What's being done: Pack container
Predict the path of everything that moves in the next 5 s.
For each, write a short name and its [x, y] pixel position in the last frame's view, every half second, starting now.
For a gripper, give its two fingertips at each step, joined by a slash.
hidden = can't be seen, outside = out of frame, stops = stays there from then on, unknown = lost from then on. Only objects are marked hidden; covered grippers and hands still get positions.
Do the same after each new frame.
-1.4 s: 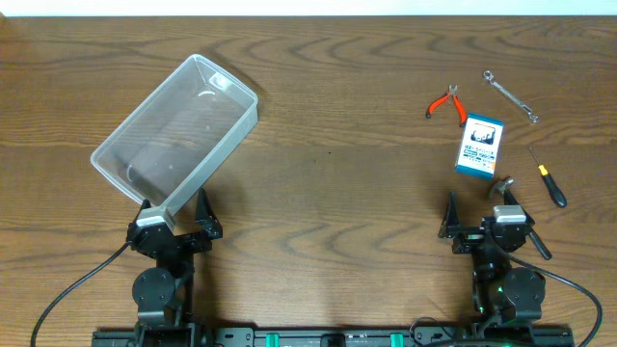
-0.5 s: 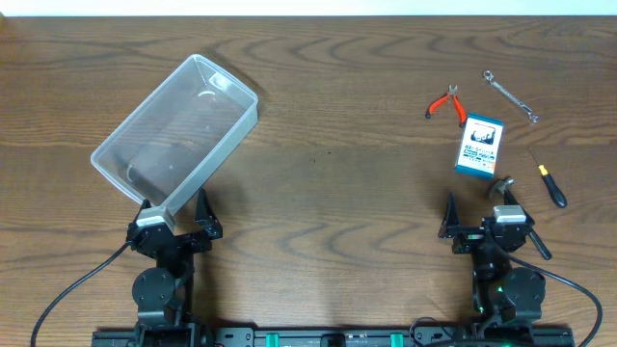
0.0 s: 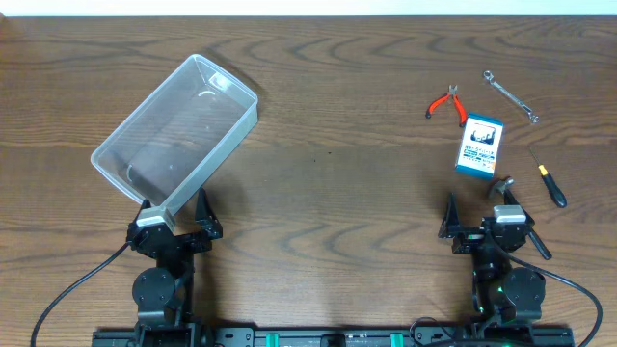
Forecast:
robot's left gripper: [152, 201]/[201, 191] [152, 201]/[201, 191] [152, 201]/[201, 191] [152, 201]/[201, 191] [157, 204]/[200, 191] [143, 166]/[192, 149] [87, 206]/[132, 169] [82, 198]/[121, 160] [101, 202]/[135, 169] [113, 196]/[129, 180] [113, 196]/[128, 181]
robot's right gripper: [450, 193]/[504, 191] [450, 193]/[504, 191] [450, 193]/[504, 191] [450, 193]/[504, 191] [454, 186]/[508, 185] [444, 182]/[492, 184] [433, 160]/[481, 160] [420, 161]/[464, 165] [420, 164]/[463, 168] stops

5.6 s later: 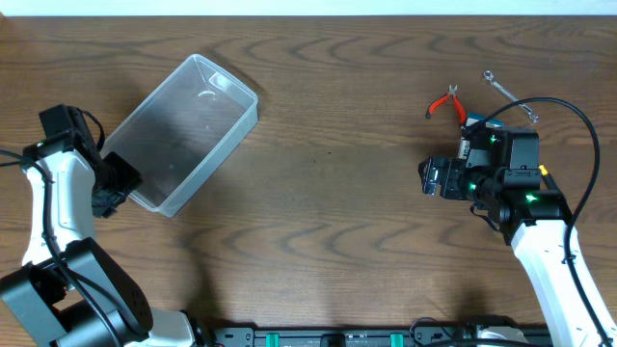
clear plastic container: [175, 135] [174, 142] [178, 134] [185, 126] [188, 124] [188, 124] [191, 125] [208, 128] [242, 135] [270, 142] [278, 153]
robot's left gripper: [117, 203]/[132, 188] [127, 205]/[130, 201] [131, 197]/[131, 196] [167, 156]/[168, 156] [160, 157]/[160, 157] [134, 173]/[139, 169] [142, 183]/[146, 179] [145, 175]/[145, 175] [174, 166]/[175, 165] [202, 165]/[203, 165] [210, 165]/[210, 165]
robot's right gripper: [420, 167]/[463, 172] [420, 167]/[464, 172] [422, 165]/[466, 170] [425, 164]/[470, 170] [426, 165]/[471, 171] [426, 168]/[472, 174] [428, 168]/[474, 174] stops

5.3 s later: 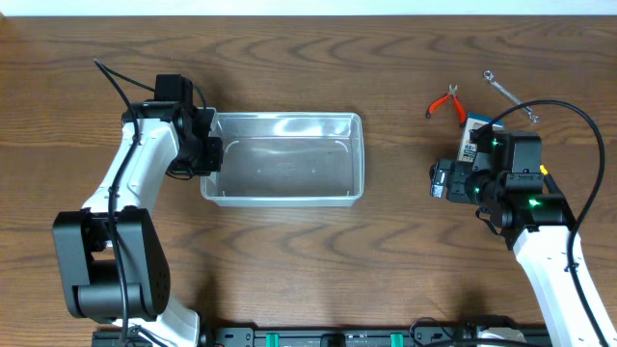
clear plastic container: [282, 159] [292, 161] [304, 165] [303, 165] [302, 164] [300, 164] [300, 164] [300, 163] [301, 160] [312, 157] [314, 156]
robot's left gripper: [210, 167]/[210, 167] [223, 168]/[224, 168] [219, 165]/[240, 167] [191, 145]/[235, 147] [126, 117]/[177, 105] [88, 149]/[137, 123] stops
robot's right gripper: [432, 169]/[478, 176] [432, 169]/[478, 176] [432, 170]/[478, 176] [431, 173]/[478, 180] [418, 153]/[418, 153] [358, 142]/[358, 142] [354, 150]/[354, 150] [360, 133]/[360, 133] [364, 125]/[366, 124] [342, 134]/[373, 121] [440, 93]/[486, 104]

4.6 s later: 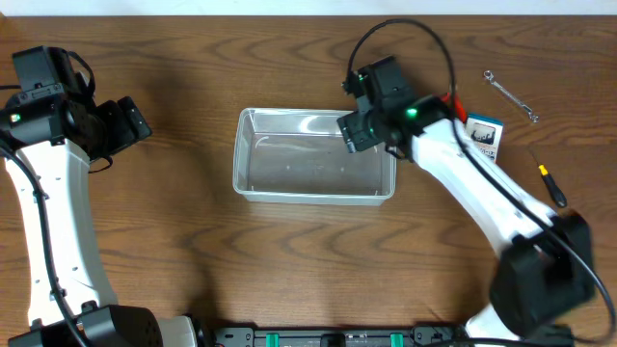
blue and white box: [479, 146] [479, 146] [479, 146] [479, 146] [480, 146] [480, 147] [480, 147] [480, 147] [480, 149] [445, 138] [385, 119]
robot's right gripper: [346, 127]/[378, 115] [460, 96]/[509, 115] [471, 135]/[511, 158] [457, 144]/[497, 162] [461, 146]/[502, 161] [461, 147]/[497, 160] [464, 147]/[495, 159] [464, 147]/[494, 158] [464, 147]/[494, 158] [469, 143]/[500, 154] [443, 115]/[478, 115]

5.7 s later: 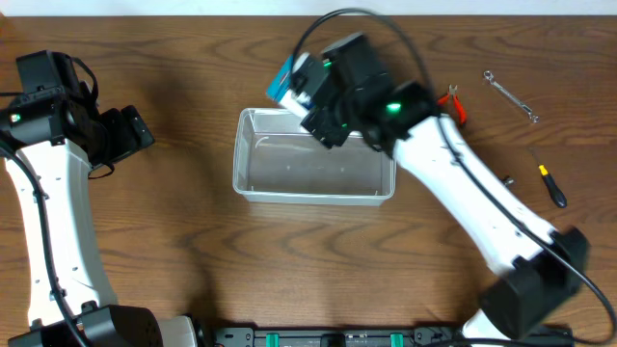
blue and white box: [303, 93] [308, 132] [314, 171] stops
robot's right gripper: [305, 127]/[327, 96] [305, 174]/[320, 147] [313, 188]/[327, 160] [302, 127]/[329, 84] [432, 43]/[484, 48] [443, 83]/[488, 85] [447, 101]/[489, 91] [443, 113]/[475, 104] [446, 115]/[472, 110] [446, 116]/[467, 115] [452, 117]/[460, 117]

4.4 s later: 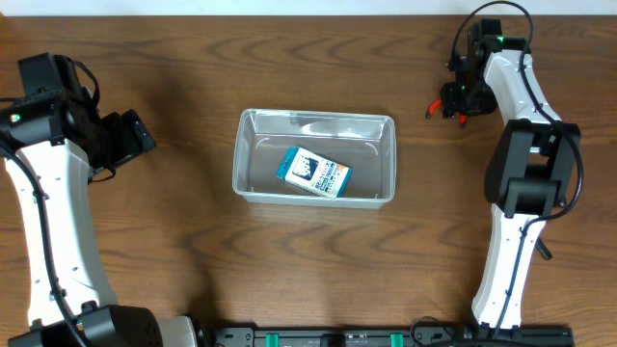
red-handled pliers: [448, 105] [446, 106] [445, 107] [442, 92] [397, 86] [318, 120] [319, 130] [321, 140] stops
robot's right gripper: [446, 116]/[468, 114] [450, 117]/[462, 116] [455, 117]/[458, 117] [452, 113]/[455, 113] [400, 68]/[403, 66] [328, 132]/[329, 129] [326, 160]/[333, 137] [385, 73]/[412, 41] [527, 96]/[569, 79] [519, 117]/[552, 99] [499, 107]/[529, 88]

